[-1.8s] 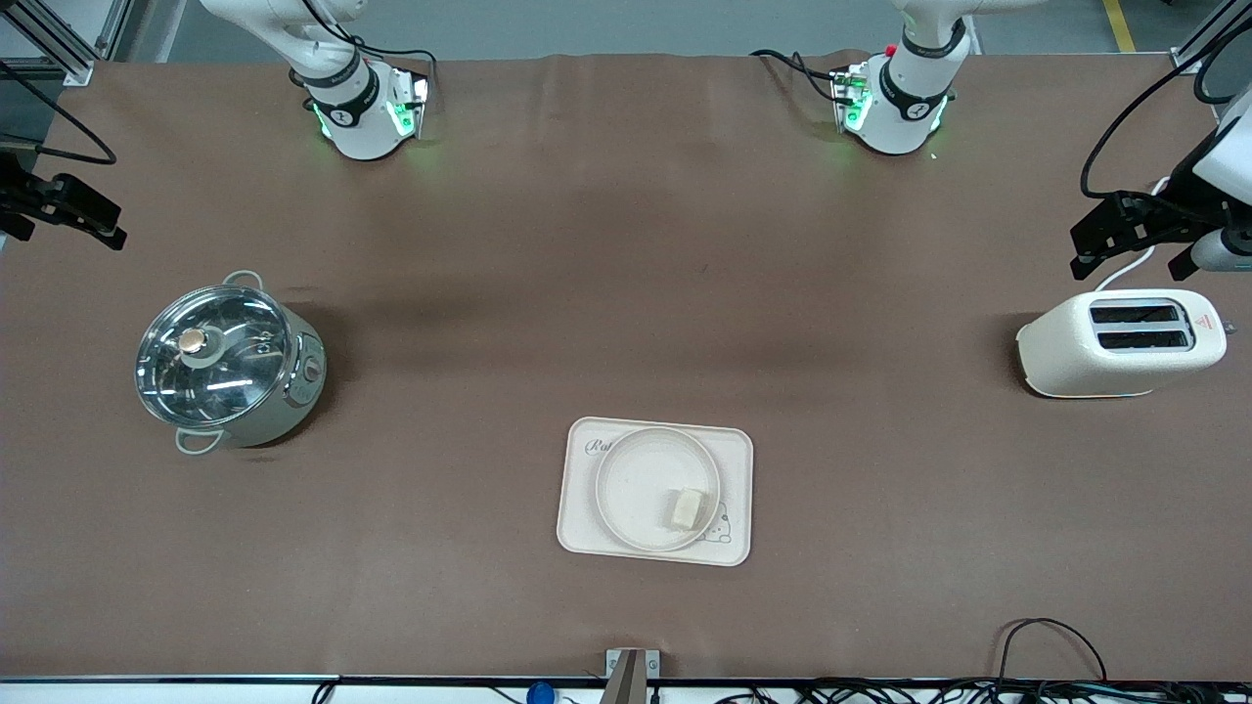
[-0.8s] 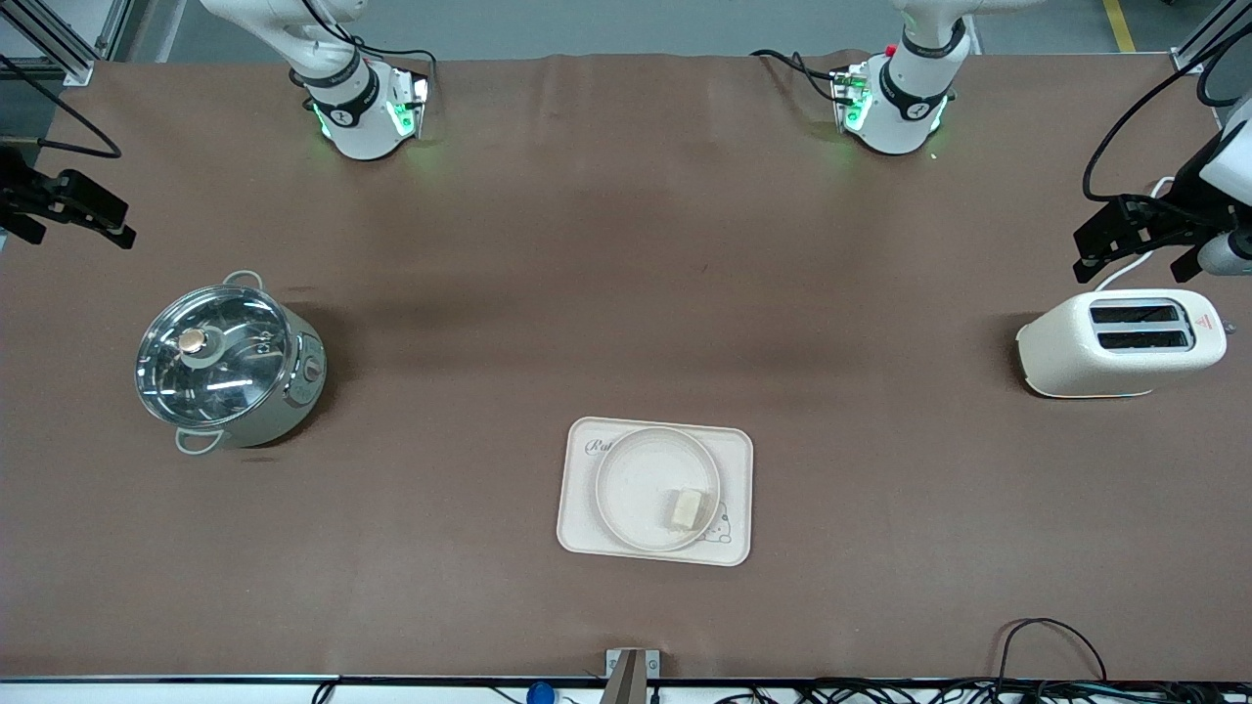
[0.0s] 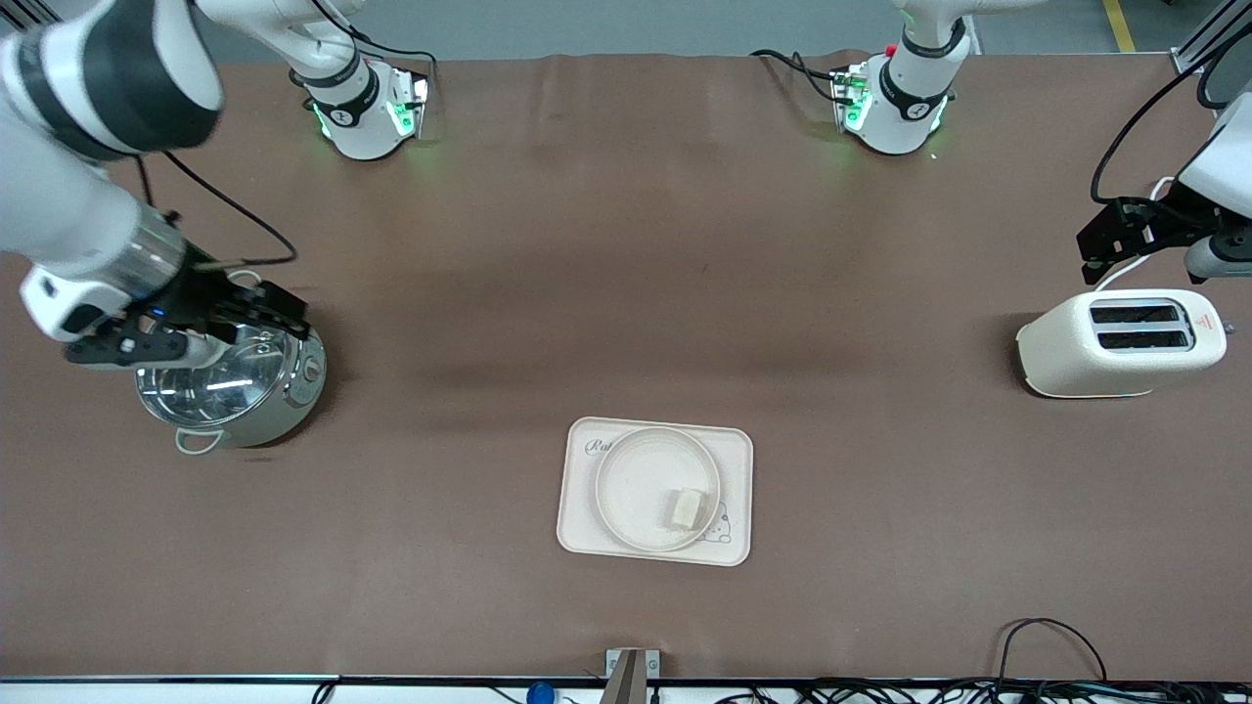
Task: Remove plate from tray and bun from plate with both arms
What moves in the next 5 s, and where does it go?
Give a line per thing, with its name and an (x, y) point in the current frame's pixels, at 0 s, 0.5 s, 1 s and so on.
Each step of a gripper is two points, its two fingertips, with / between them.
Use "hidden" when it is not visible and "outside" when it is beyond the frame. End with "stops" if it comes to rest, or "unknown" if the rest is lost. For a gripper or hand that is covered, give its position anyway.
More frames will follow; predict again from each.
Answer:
round cream plate: (657, 489) (657, 489) (657, 489) (657, 489) (657, 489) (657, 489) (658, 487) (670, 460) (681, 434) (674, 385) (667, 356)
small pale bun: (687, 508) (687, 508) (687, 508) (687, 508) (687, 508) (687, 508) (687, 507) (700, 482) (713, 457) (706, 402) (698, 368)
robot's left gripper: (1091, 278)/(1188, 277) (1077, 283)/(1167, 284) (1062, 292)/(1145, 294) (1065, 292)/(1148, 294) (1065, 292)/(1148, 294) (1065, 292)/(1148, 294) (1065, 292)/(1148, 294) (1065, 292)/(1148, 294) (1065, 292)/(1148, 294) (1039, 269)/(1122, 274) (1013, 247)/(1090, 253)
robot's right gripper: (234, 336)/(301, 333) (392, 388)/(452, 390) (498, 417)/(547, 426) (559, 440)/(603, 455) (570, 469)/(612, 484) (581, 473)/(608, 479) (582, 480)/(607, 484) (603, 489)/(605, 490) (623, 453)/(626, 453) (614, 372)/(617, 371) (606, 364)/(621, 362)

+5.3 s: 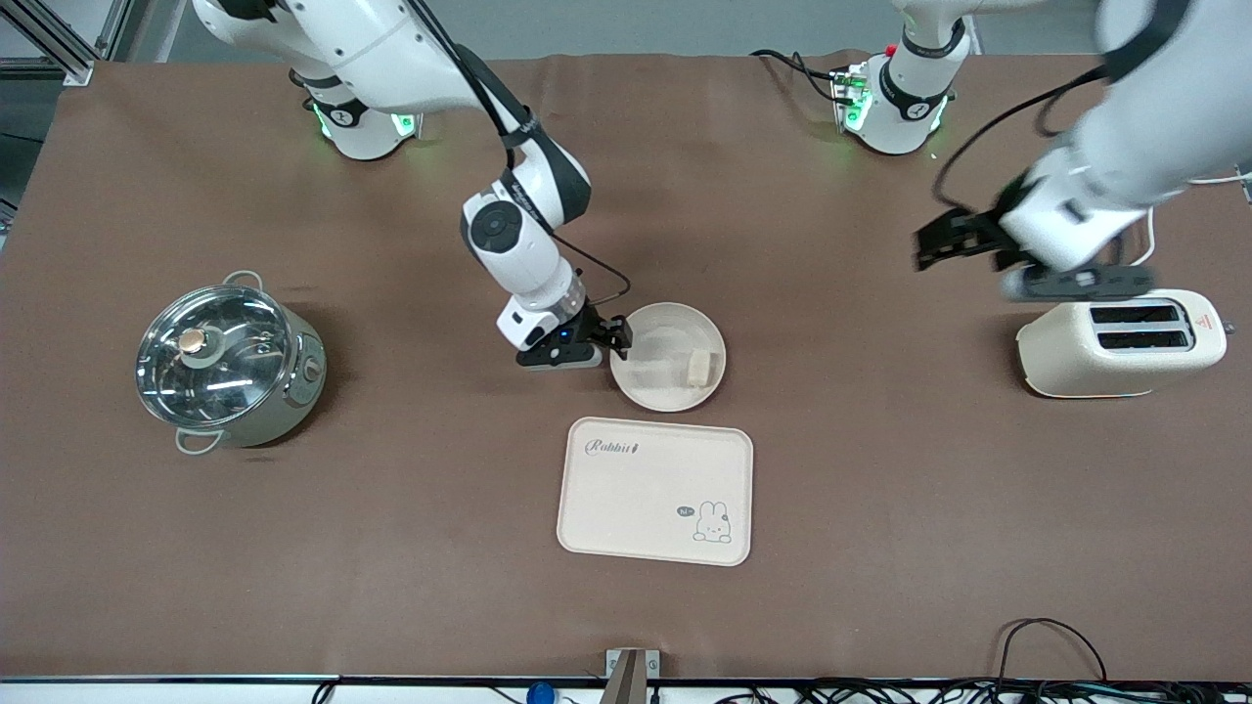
small pale bun: (698, 368) hidden hidden hidden hidden hidden hidden hidden (857, 413) stops
robot's left gripper: (920, 263)/(992, 264) (730, 342)/(792, 338) (662, 376)/(715, 377) (667, 371)/(718, 374) (670, 368)/(721, 372) (667, 364)/(713, 368) (685, 367)/(696, 367) (786, 376)/(790, 376) (870, 405)/(879, 407) (861, 416)/(907, 427) (933, 375)/(1008, 389)
robot's right gripper: (584, 360)/(621, 357) (430, 374)/(484, 375) (235, 354)/(298, 350) (21, 267)/(95, 265) outside/(62, 236) outside/(79, 241) stops

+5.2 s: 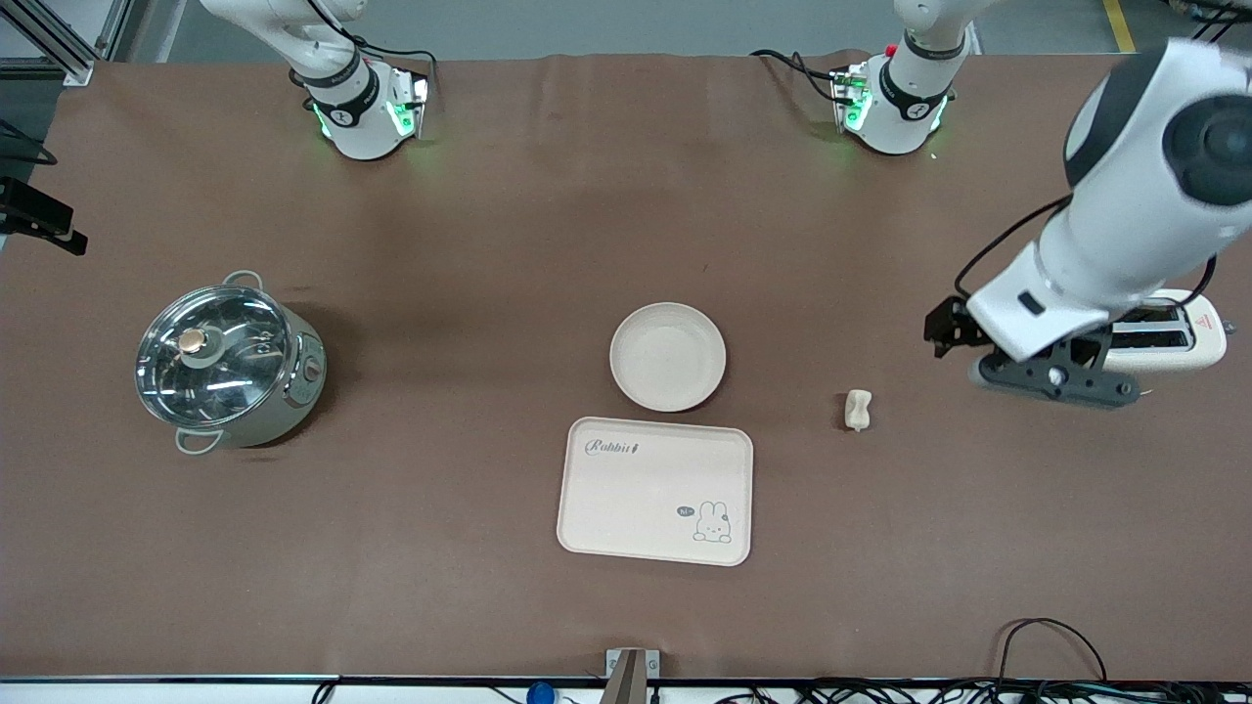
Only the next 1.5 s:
robot's left gripper: (942, 352)/(1023, 366) (956, 272)/(1047, 277) (1078, 255)/(1169, 256) (1080, 255)/(1167, 263)

